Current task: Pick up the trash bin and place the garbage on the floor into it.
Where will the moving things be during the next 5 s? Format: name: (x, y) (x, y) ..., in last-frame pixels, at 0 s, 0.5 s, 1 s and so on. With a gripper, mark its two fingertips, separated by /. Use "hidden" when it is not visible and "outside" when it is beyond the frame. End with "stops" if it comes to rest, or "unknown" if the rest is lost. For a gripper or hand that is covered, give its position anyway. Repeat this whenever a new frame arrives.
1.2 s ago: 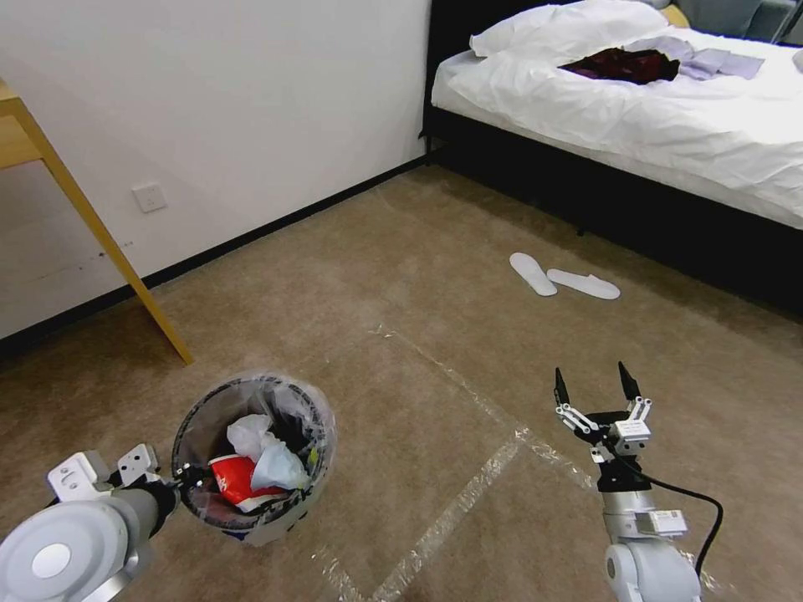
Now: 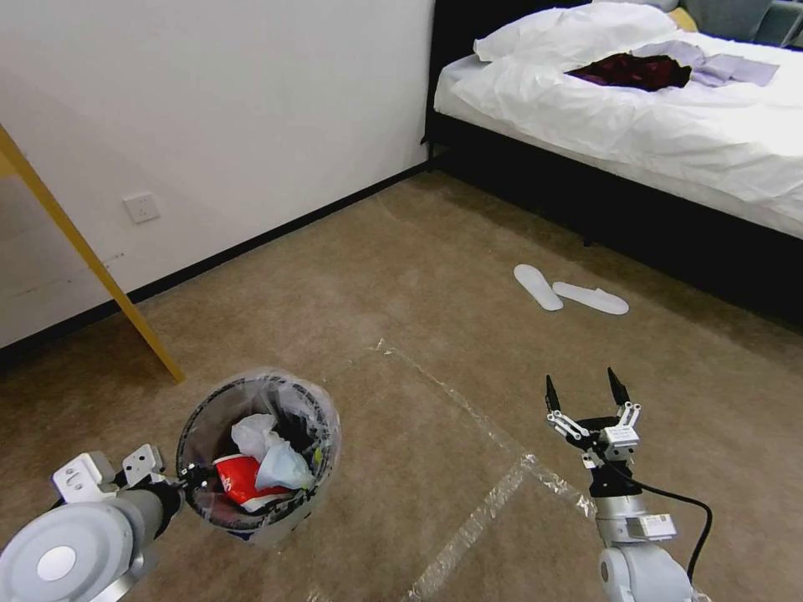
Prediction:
robot's right gripper: (612, 372)/(551, 379) (610, 372)/(549, 379) (608, 371)/(548, 379) (603, 372)/(544, 379) (600, 372)/(541, 378) (599, 372)/(541, 379) (596, 372)/(538, 379) (594, 374)/(537, 380) (602, 373)/(545, 378) (607, 376)/(549, 381) (606, 380)/(548, 385)

